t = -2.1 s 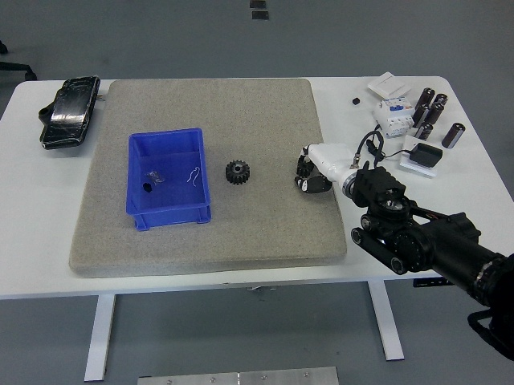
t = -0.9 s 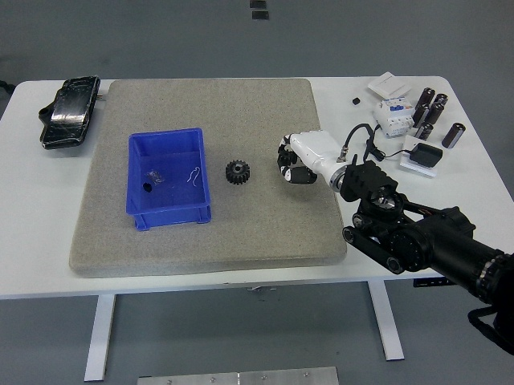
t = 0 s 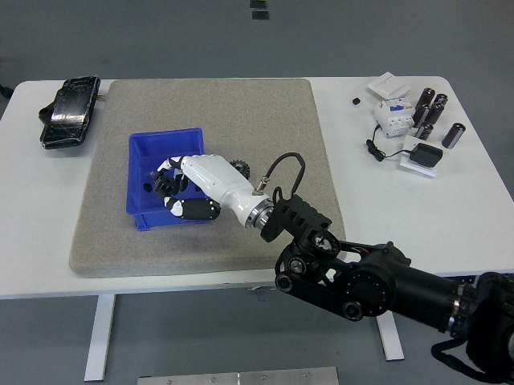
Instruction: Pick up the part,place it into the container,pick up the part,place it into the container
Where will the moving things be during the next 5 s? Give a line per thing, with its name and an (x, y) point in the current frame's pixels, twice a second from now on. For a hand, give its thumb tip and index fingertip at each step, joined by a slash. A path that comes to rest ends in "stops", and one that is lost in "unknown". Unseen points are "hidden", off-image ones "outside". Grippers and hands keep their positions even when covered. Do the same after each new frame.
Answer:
small black gear: (165, 185) (186, 181) (192, 188) (194, 199) stops
white and black robot hand: (165, 200)/(157, 173) (185, 195)/(177, 170) (190, 197)/(185, 173) (194, 182)/(194, 155) (221, 160)/(225, 131) (251, 180)/(252, 139) (247, 189)/(245, 141) (243, 190)/(238, 149) (243, 188)/(238, 154) (243, 185)/(238, 156) (237, 194)/(231, 152)

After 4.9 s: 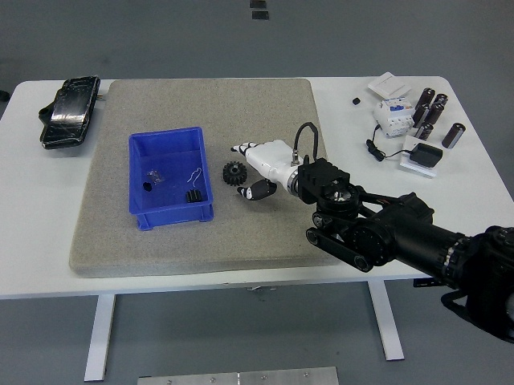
small black gear: (193, 196) (193, 196) (193, 196) (191, 196) (160, 204) (119, 199) (119, 199) (122, 200) (177, 200) (193, 202) (193, 204)
large black gear: (234, 173) (234, 173) (234, 173) (234, 173) (234, 173) (234, 173) (272, 179) stops
blue plastic bin: (170, 177) (170, 177) (170, 177) (169, 178) (143, 181) (141, 180) (141, 180) (145, 180) (176, 176) stops
white and black robot hand: (238, 189)/(232, 149) (234, 211)/(226, 164) (234, 201)/(233, 163) (220, 175)/(225, 147) (253, 152)/(260, 119) (274, 147)/(284, 112) (284, 154)/(295, 120) (284, 183)/(290, 148) (270, 194)/(276, 160) (263, 195)/(266, 162) (266, 194)/(268, 165)
human hand: outside outside (29, 41)/(27, 47) (213, 89)/(211, 111) (133, 155)/(117, 159) (247, 129)/(238, 145) (279, 178)/(277, 192) (127, 160)/(105, 166) (154, 152)/(137, 170) outside outside

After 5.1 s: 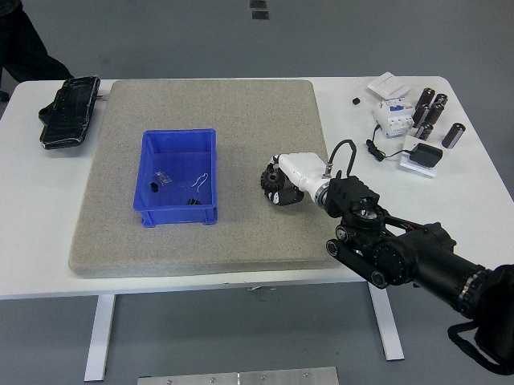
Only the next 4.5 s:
small black gear: (194, 204) (194, 204) (194, 204) hidden hidden (204, 204) stops
large black gear: (272, 180) (248, 164) (203, 169) (191, 188) (177, 196) (160, 196) stops
white and black robot hand: (267, 193)/(269, 166) (246, 179)/(245, 149) (203, 189)/(197, 154) (193, 198)/(183, 159) (202, 175)/(199, 133) (230, 138)/(237, 100) (294, 137)/(299, 113) (320, 163)/(322, 148) (315, 171)/(317, 156) (323, 162)/(325, 147)

